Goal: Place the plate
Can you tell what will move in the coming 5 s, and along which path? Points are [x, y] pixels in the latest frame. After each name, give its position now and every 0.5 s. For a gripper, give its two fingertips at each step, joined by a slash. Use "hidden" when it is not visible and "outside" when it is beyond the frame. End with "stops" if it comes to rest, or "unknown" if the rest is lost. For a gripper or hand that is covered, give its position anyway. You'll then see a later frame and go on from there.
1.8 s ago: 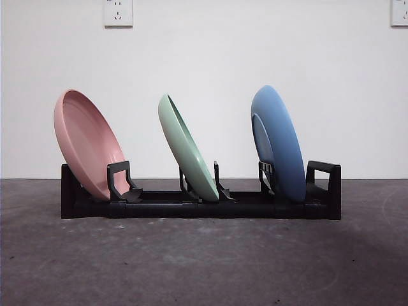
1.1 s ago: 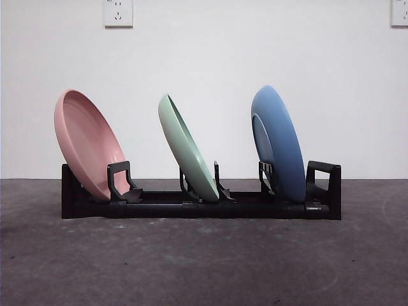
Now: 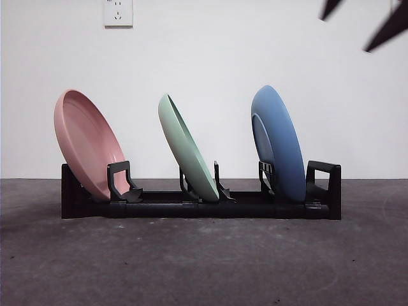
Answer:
blue plate: [279, 144] [279, 144] [280, 144] [274, 105] [309, 38] [366, 73] [325, 171] [283, 240] [218, 239] [202, 247] [203, 250]
right gripper: [322, 19]/[367, 51] [256, 47]/[290, 71] [258, 93]/[273, 92] [253, 55]/[268, 51] outside [359, 50]/[370, 43] [291, 162]/[300, 154] [217, 264]/[226, 249] [154, 263]/[166, 250] [136, 293]/[164, 260] [133, 116]/[176, 114]

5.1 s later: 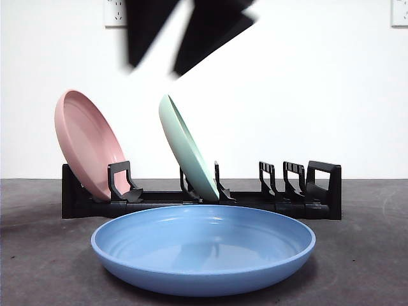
pink plate: [91, 145] [91, 145] [91, 145] [91, 145] [91, 145] [90, 145] [87, 139] [85, 116] [84, 94] [85, 66] [80, 33]
left gripper: outside outside [14, 51]/[63, 50] [61, 68]/[108, 71] [52, 87]/[91, 98] [66, 95]/[82, 101] [69, 90]/[74, 94] [66, 68]/[71, 71] [64, 48]/[68, 51] [59, 21]/[63, 23] [54, 0]/[59, 1]
right gripper: [132, 67]/[178, 75] [329, 80]/[356, 82] [378, 114]/[406, 117] [367, 110]/[396, 116] [362, 108]/[390, 115] stops

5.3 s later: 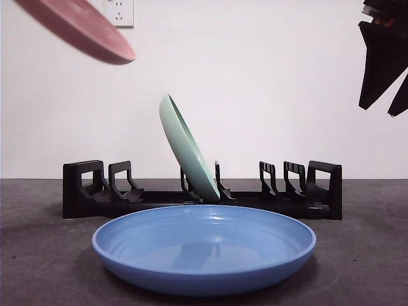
pink plate: [71, 18] [23, 62] [57, 61] [94, 136] [128, 164] [178, 189] [195, 219] [197, 236] stops
left gripper: outside outside outside [0, 144]/[13, 136] [26, 151]/[41, 145] [76, 180]/[90, 175] [93, 209]/[106, 206] [90, 224]/[113, 214] [43, 164]/[69, 145] outside outside
right gripper: [363, 109]/[392, 116] [363, 109]/[392, 116] [364, 109]/[393, 116] [365, 110]/[393, 117] [364, 110]/[393, 117] [364, 110]/[393, 117] [364, 110]/[393, 117] [364, 110]/[393, 117] [348, 102]/[377, 112] [269, 74]/[296, 92] [172, 52]/[197, 78]

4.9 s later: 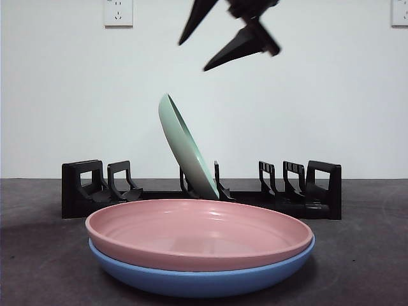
green plate: [188, 148] [188, 148] [188, 148] [187, 149] [195, 104] [196, 43] [189, 51] [220, 112] [234, 173] [217, 205] [204, 223]
right gripper: [179, 44]/[205, 70] [155, 73]/[178, 96] [152, 87]/[169, 98] [153, 102]/[167, 101] [160, 55]/[172, 52] [168, 3]/[177, 0] outside [177, 76]/[187, 70] [205, 170]/[212, 161] [182, 163]/[195, 157] [150, 79]/[174, 78]

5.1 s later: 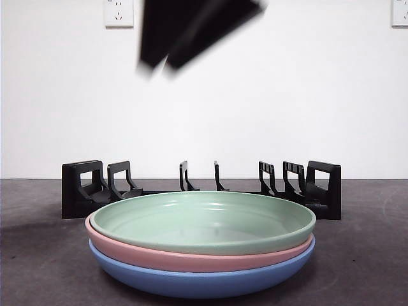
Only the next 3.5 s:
right gripper: [147, 69]/[171, 69] [329, 69]/[346, 64] [343, 67]/[347, 65] [339, 61]/[342, 61] [339, 61]/[342, 61] [339, 61]/[342, 60] outside outside

